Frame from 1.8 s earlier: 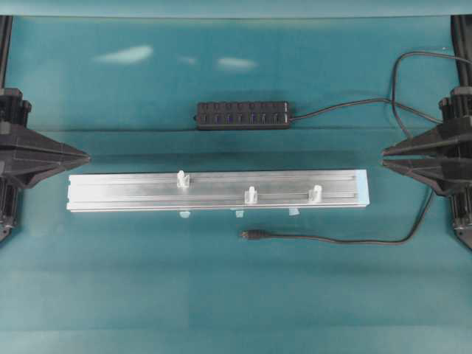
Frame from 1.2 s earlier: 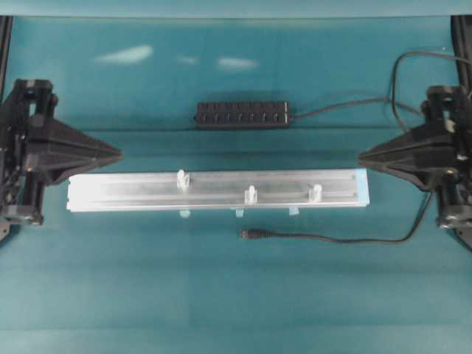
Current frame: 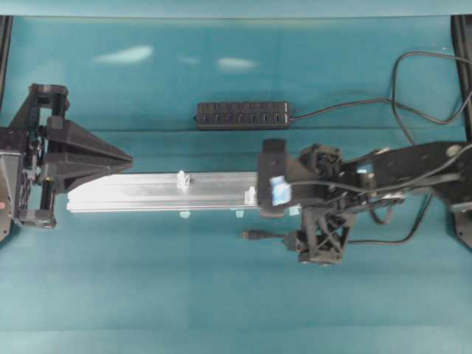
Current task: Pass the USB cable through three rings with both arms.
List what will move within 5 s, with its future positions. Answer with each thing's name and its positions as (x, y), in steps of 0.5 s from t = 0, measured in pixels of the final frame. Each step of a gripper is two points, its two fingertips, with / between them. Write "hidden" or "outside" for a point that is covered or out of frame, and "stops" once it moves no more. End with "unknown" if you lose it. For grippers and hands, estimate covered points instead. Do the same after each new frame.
black USB cable: (404, 131) (404, 131) (404, 131) (404, 131) (404, 131) (405, 132) (406, 133) (406, 133) (406, 132) (410, 124) (414, 115)
robot's right gripper: (283, 237)/(284, 202) (274, 226)/(275, 224) (273, 245)/(274, 215) (273, 252)/(273, 223) (274, 249)/(274, 226) (272, 243)/(273, 236) (273, 243)/(273, 242) (274, 243)/(274, 242) (276, 233)/(276, 232) (301, 200)/(301, 200) (343, 171)/(343, 170)

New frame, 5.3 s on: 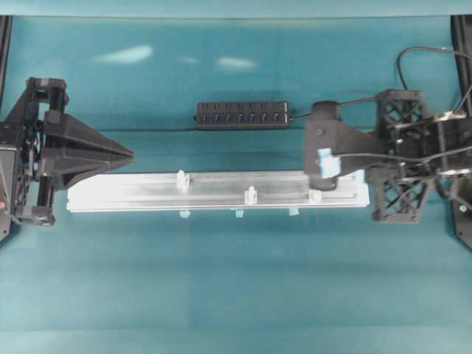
robot's left gripper: (129, 148)/(128, 162) (130, 149)/(129, 162) (130, 146)/(129, 159) (133, 142)/(132, 156) (135, 142)/(134, 156) (135, 142)/(134, 156) (135, 142)/(134, 155) (135, 142)/(134, 155) (138, 142)/(137, 156) (143, 143)/(142, 158) (205, 142)/(206, 191)
robot's right gripper: (368, 163)/(368, 162) (397, 164)/(397, 163) (414, 164)/(414, 163) (400, 179)/(400, 178) (393, 186)/(393, 185) (386, 192)/(386, 191) (372, 199)/(372, 198) (362, 201)/(362, 200) (352, 195)/(352, 195) (334, 197)/(334, 197) (326, 198)/(326, 197)

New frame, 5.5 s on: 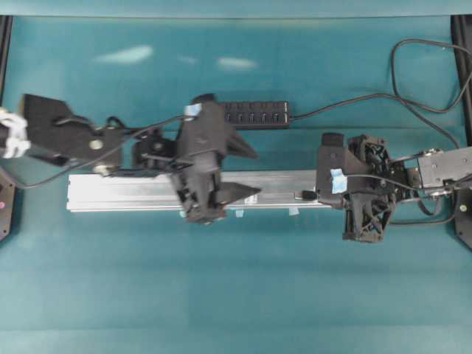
black USB cable: (412, 111) (412, 111) (412, 111) (412, 111) (412, 111) (412, 111) (407, 112) (403, 113) (400, 114) stops
robot's left gripper: (256, 152)/(260, 195) (281, 164)/(285, 204) (309, 175)/(313, 214) (310, 181)/(313, 218) (310, 188)/(312, 208) (311, 192)/(312, 203) (299, 194)/(300, 204) (290, 186)/(291, 197) (293, 179)/(293, 191) (291, 179)/(291, 191) (289, 180)/(289, 192)
robot's right gripper: (327, 199)/(327, 198) (323, 198)/(323, 198) (322, 198)/(322, 198) (322, 198)/(322, 198) (322, 199)/(322, 198) (322, 199)/(322, 198) (326, 209)/(328, 190) (321, 213)/(325, 169) (297, 210)/(300, 165) (291, 194)/(292, 181) (290, 188)/(290, 186)

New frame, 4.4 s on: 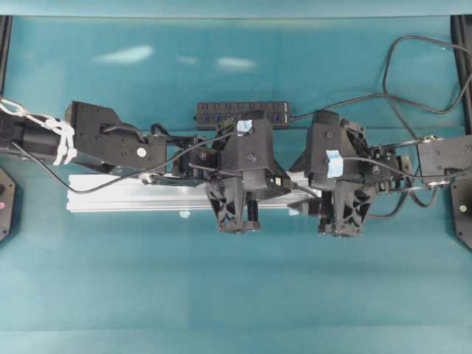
robot's left gripper: (292, 179)/(292, 191) (289, 180)/(289, 191) (288, 177)/(289, 188) (282, 155)/(286, 204) (260, 143)/(264, 197) (207, 140)/(210, 195) (190, 140)/(192, 195) (184, 142)/(186, 196) (183, 145)/(185, 198) (200, 157)/(203, 207) (228, 170)/(231, 216)
robot's right gripper: (291, 201)/(293, 175) (290, 188)/(290, 186) (290, 187)/(290, 185) (291, 190)/(291, 189) (298, 194)/(298, 192) (287, 197)/(287, 196) (279, 198)/(280, 197) (269, 199)/(269, 198) (266, 194)/(266, 193) (255, 196)/(255, 195) (257, 198)/(257, 197)

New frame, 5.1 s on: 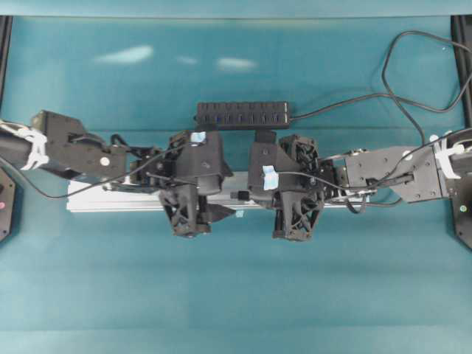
black USB cable: (399, 112) (399, 112) (399, 112) (399, 112) (397, 112) (395, 113) (389, 116) stops
robot's left gripper: (232, 171)/(235, 217) (241, 171)/(244, 216) (242, 177)/(245, 206) (244, 191)/(245, 201) (239, 191)/(240, 201) (229, 189)/(229, 199) (221, 183)/(222, 193) (221, 182)/(222, 192) (221, 182)/(222, 192) (221, 182)/(221, 192) (220, 176)/(221, 196)
robot's right gripper: (257, 198)/(257, 197) (254, 198)/(254, 197) (254, 199)/(254, 197) (254, 199)/(254, 197) (258, 208)/(259, 198) (251, 214)/(256, 168) (230, 205)/(236, 159) (229, 209)/(234, 167) (223, 190)/(223, 187) stops

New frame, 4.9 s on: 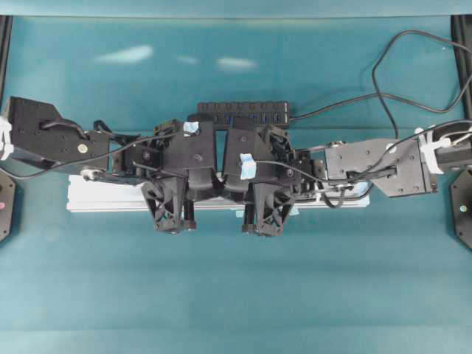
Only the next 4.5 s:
black USB cable: (389, 116) (389, 117) (386, 117) (383, 118) (380, 118) (377, 118) (375, 118) (371, 118) stops
robot's left gripper: (221, 181)/(221, 191) (198, 167)/(200, 216) (157, 162)/(159, 212) (131, 154)/(134, 203) (115, 154)/(118, 203) (115, 154)/(119, 202) (115, 154)/(119, 202) (119, 154)/(122, 202) (138, 157)/(142, 204) (161, 163)/(166, 208)
robot's right gripper: (223, 192)/(223, 190) (226, 192)/(226, 190) (216, 177)/(216, 175) (214, 175)/(214, 173) (211, 176)/(211, 174) (202, 176)/(203, 174) (200, 179)/(200, 178) (190, 181)/(190, 179) (183, 180)/(184, 178) (185, 183)/(185, 182)

